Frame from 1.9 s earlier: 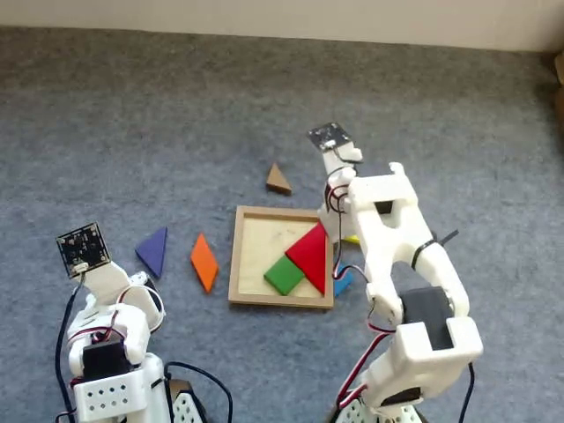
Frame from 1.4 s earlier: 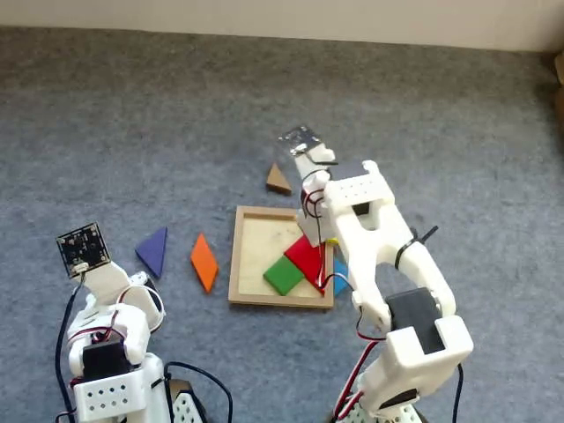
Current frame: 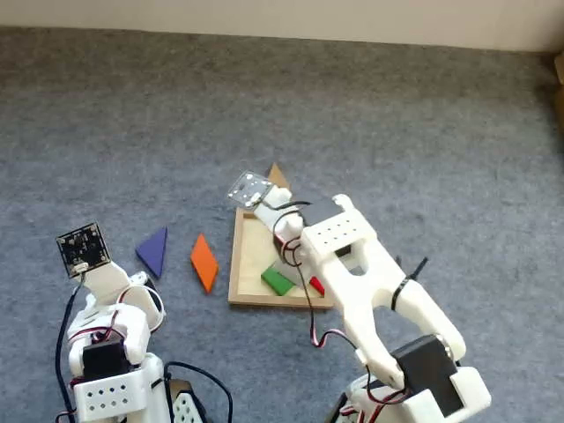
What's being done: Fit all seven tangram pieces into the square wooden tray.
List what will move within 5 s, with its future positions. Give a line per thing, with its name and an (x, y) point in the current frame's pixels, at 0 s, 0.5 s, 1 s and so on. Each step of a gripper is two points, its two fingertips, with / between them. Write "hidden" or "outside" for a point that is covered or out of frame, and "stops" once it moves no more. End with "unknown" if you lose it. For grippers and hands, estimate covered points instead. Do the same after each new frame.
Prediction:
large yellow triangle: hidden (296, 251) (285, 251) (280, 248) (278, 242) (276, 236) (275, 232) (274, 231) (282, 229) stops
right gripper: (293, 271)/(314, 252) (293, 257)/(313, 243) (282, 256)/(301, 240) (277, 253)/(297, 236) (280, 251)/(300, 235) (284, 248)/(302, 233) (285, 247)/(304, 233) (281, 251)/(298, 237) (289, 250)/(305, 236) (303, 250)/(321, 239) (318, 251)/(339, 244)

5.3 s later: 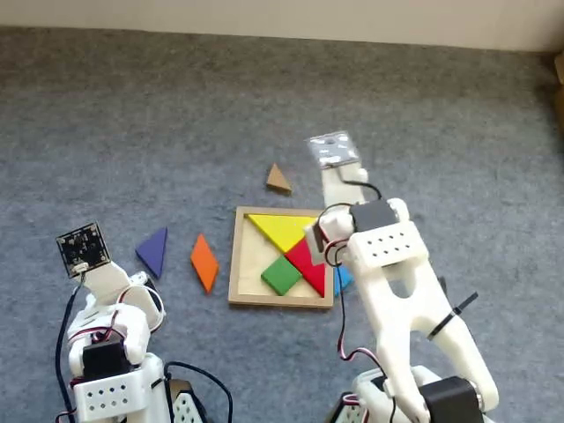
small light blue triangle: (341, 278) (341, 278) (345, 278) (357, 274) (359, 274) (360, 273) (360, 271) (359, 271) (355, 271) hidden hidden
right gripper: (327, 252)/(349, 247) (331, 276)/(357, 275) (333, 278)/(358, 276) (342, 275)/(368, 274) (343, 278)/(370, 271) (345, 273)/(373, 267) (346, 268)/(374, 260) (346, 270)/(371, 264) (345, 269)/(363, 264) (338, 261)/(355, 251) (319, 285)/(327, 269)

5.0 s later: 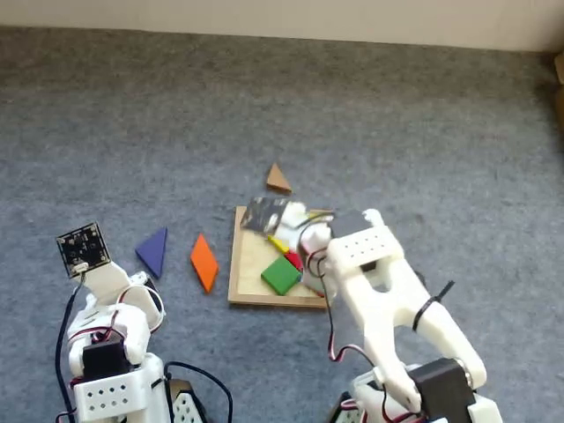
left gripper: (126, 292)/(133, 289) (126, 292)/(133, 289) (126, 292)/(133, 289) (126, 292)/(133, 289) (126, 292)/(133, 289) (126, 292)/(133, 289) (126, 292)/(133, 289) (126, 292)/(133, 289) (126, 292)/(133, 289) (146, 293)/(154, 292) (171, 295)/(182, 296)
right gripper: (319, 285)/(327, 269) (305, 293)/(308, 277) (302, 296)/(306, 279) (328, 293)/(333, 281) (353, 290)/(361, 282) (377, 289)/(386, 286) (387, 297)/(395, 296) (392, 300)/(400, 300) (397, 301)/(405, 302) stops

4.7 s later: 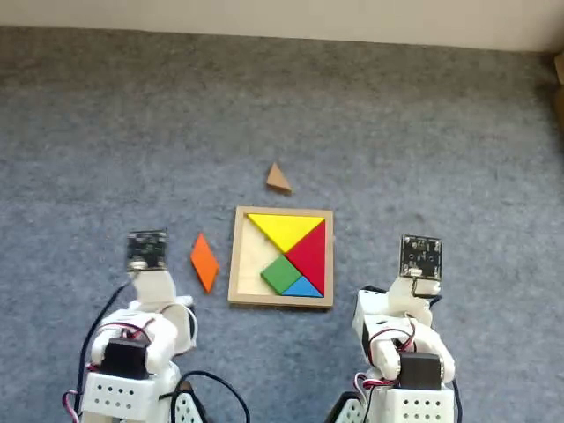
orange parallelogram: (204, 263) (204, 263) (204, 263) (204, 263) (204, 263) (204, 263) (202, 261) (196, 255) (195, 238) (203, 244) (210, 258)
left gripper: (159, 293)/(167, 293) (178, 296)/(192, 298) (156, 278)/(231, 273) (151, 267)/(198, 260) (165, 258)/(201, 252) (178, 261)/(212, 257) (186, 264)/(218, 262) (184, 254)/(210, 257) (185, 234)/(206, 247) (185, 227)/(203, 245) (189, 238)/(206, 255)

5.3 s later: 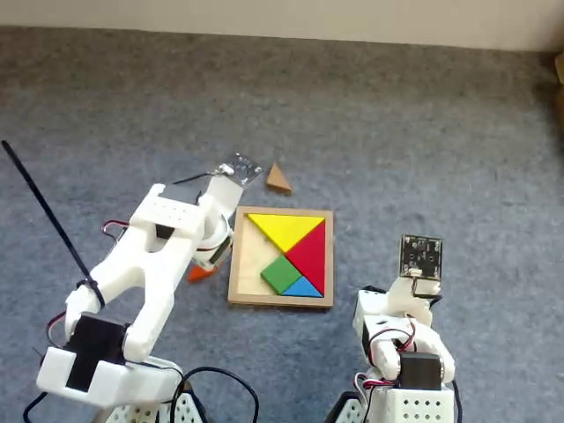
orange parallelogram: (210, 258) (210, 258) (211, 258) (211, 258) (204, 255) (203, 247) (213, 234) hidden hidden hidden hidden
left gripper: (200, 247)/(217, 263) (197, 249)/(221, 277) (200, 252)/(221, 276) (207, 258)/(227, 278) (198, 252)/(217, 269) (194, 243)/(212, 256) (218, 232)/(238, 244) (240, 245)/(262, 253) (239, 255)/(262, 262) (236, 255)/(261, 263) (230, 252)/(256, 259)

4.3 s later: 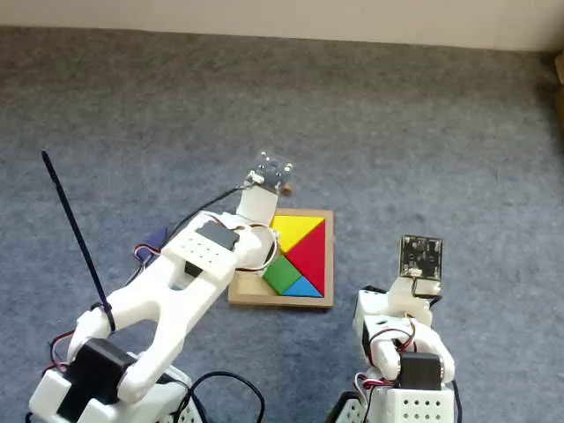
orange parallelogram: hidden hidden hidden (248, 257) (248, 259) (248, 260) (249, 256) (251, 249) (252, 242) stops
left gripper: (238, 256)/(263, 264) (232, 253)/(258, 261) (227, 250)/(253, 257) (221, 247)/(248, 254) (222, 246)/(247, 253) (222, 244)/(246, 252) (226, 243)/(247, 247) (226, 222)/(248, 225) (231, 203)/(255, 206) (254, 197)/(289, 201) (264, 189)/(296, 193)

